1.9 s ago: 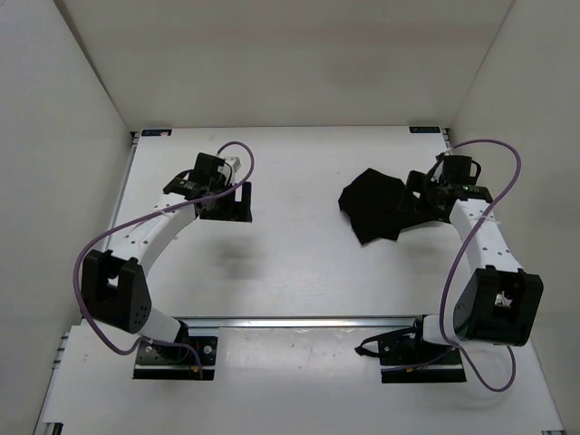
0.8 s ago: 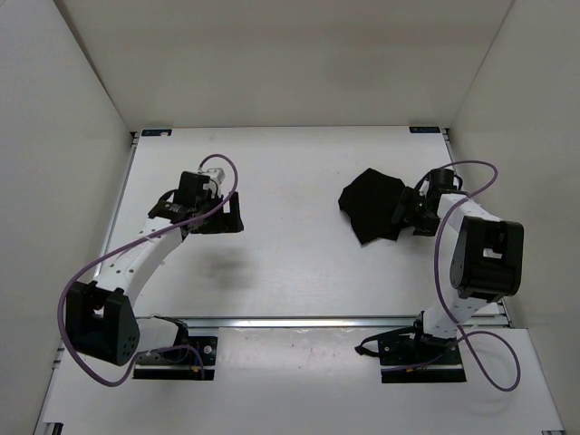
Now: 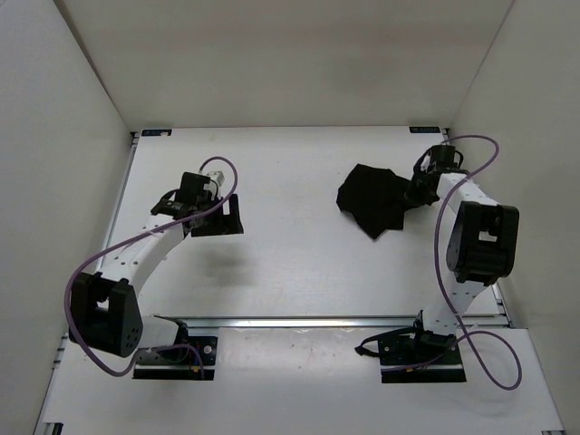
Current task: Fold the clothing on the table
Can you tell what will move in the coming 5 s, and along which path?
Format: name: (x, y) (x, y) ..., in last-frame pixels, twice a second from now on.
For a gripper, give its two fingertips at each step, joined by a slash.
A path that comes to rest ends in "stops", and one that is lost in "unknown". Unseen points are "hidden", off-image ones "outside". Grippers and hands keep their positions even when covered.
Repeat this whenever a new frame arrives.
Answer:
black cloth garment: (373, 198) (357, 205) (316, 245) (303, 242) (329, 157) (312, 218) (313, 217) (312, 215) (291, 195) (269, 175) (272, 195)
robot's left gripper: (215, 231)/(243, 229) (213, 201)/(240, 197) (218, 181)/(244, 177) (235, 226)/(259, 223) (231, 216)/(255, 212) (238, 225)/(262, 221) (274, 239)/(297, 234) (268, 228)/(291, 222) (251, 233)/(273, 225) (229, 231)/(250, 219) (240, 222)/(257, 210)
robot's right gripper: (402, 200)/(402, 200) (313, 118)/(313, 118) (333, 241)/(333, 241) (327, 188)/(327, 188) (326, 171)/(326, 171) (303, 248)/(319, 241) (346, 238)/(362, 239) (332, 232)/(345, 232) (326, 233)/(326, 233) (257, 147)/(257, 147) (325, 233)/(325, 233)

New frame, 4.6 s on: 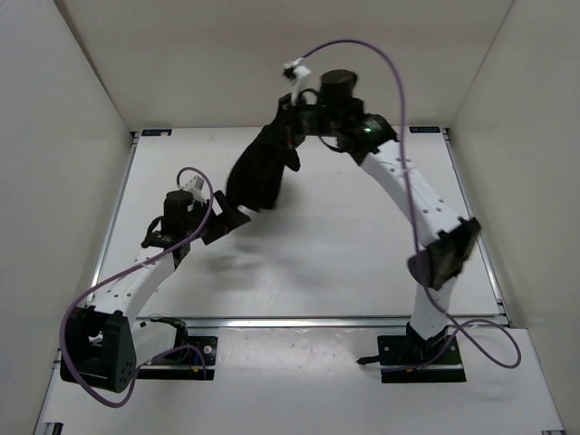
black cloth garment: (262, 171) (273, 200) (285, 228) (312, 210) (319, 197) (308, 196) (306, 241) (306, 241) (306, 241) (313, 226) (327, 187)
robot's left gripper: (230, 229)/(250, 217) (240, 226)/(257, 213) (243, 258)/(261, 244) (232, 221)/(250, 207) (229, 223)/(247, 210) (227, 223)/(245, 209) (247, 234)/(263, 219) (268, 222)/(283, 208) (277, 224)/(287, 216) (277, 223)/(278, 222) (269, 184)/(270, 184)
robot's right gripper: (263, 140)/(263, 140) (325, 253)/(325, 253) (333, 224)/(333, 224) (315, 121)/(315, 121) (292, 233)/(292, 233) (345, 164)/(345, 164) (332, 255)/(332, 255) (334, 253)/(334, 253) (335, 253)/(335, 253) (348, 243)/(348, 243) (354, 170)/(354, 170)

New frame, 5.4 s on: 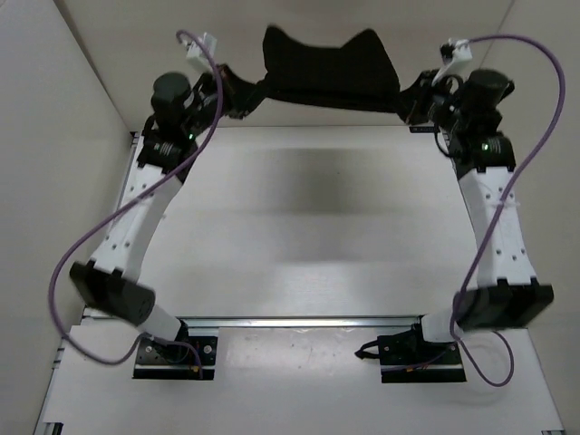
black cloth garment: (330, 74) (315, 199) (305, 277) (305, 273) (304, 271) (304, 271) (304, 267) (304, 266) (304, 266) (304, 264) (303, 259)
robot's left gripper: (270, 84)/(272, 84) (247, 265)/(248, 265) (255, 249)/(256, 248) (246, 232)/(269, 226) (255, 213)/(255, 213) (271, 254)/(271, 254) (277, 224)/(280, 223) (254, 214)/(273, 211) (256, 261)/(262, 261) (255, 266)/(257, 266) (270, 266)/(271, 266)
robot's right gripper: (389, 102)/(389, 102) (349, 281)/(349, 281) (345, 262)/(345, 262) (352, 252)/(363, 256) (352, 256)/(352, 256) (334, 271)/(334, 271) (339, 230)/(343, 231) (345, 260)/(364, 264) (346, 281)/(364, 284) (352, 280)/(352, 280) (340, 236)/(340, 236)

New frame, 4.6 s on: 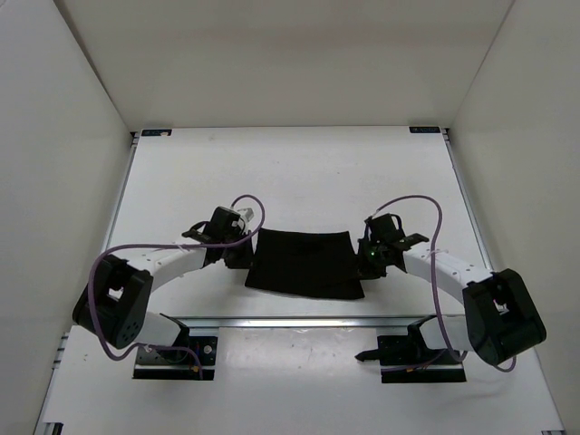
black cloth garment: (304, 264) (303, 259) (303, 253) (303, 250) stops
robot's left gripper: (256, 267)/(257, 267) (273, 264)/(274, 264) (282, 256)/(283, 256) (280, 254)/(280, 254) (266, 238)/(267, 237) (274, 224)/(274, 224) (276, 224)/(277, 224) (277, 230)/(278, 229) (284, 236)/(285, 236) (289, 265)/(290, 265) (269, 227)/(291, 221)
robot's right gripper: (353, 277)/(353, 277) (330, 228)/(330, 228) (295, 251)/(295, 251) (271, 242)/(290, 236) (315, 233)/(315, 233) (313, 240)/(313, 240) (295, 256)/(295, 256) (285, 273)/(285, 273) (314, 231)/(314, 231) (318, 243)/(318, 243) (322, 202)/(341, 202)

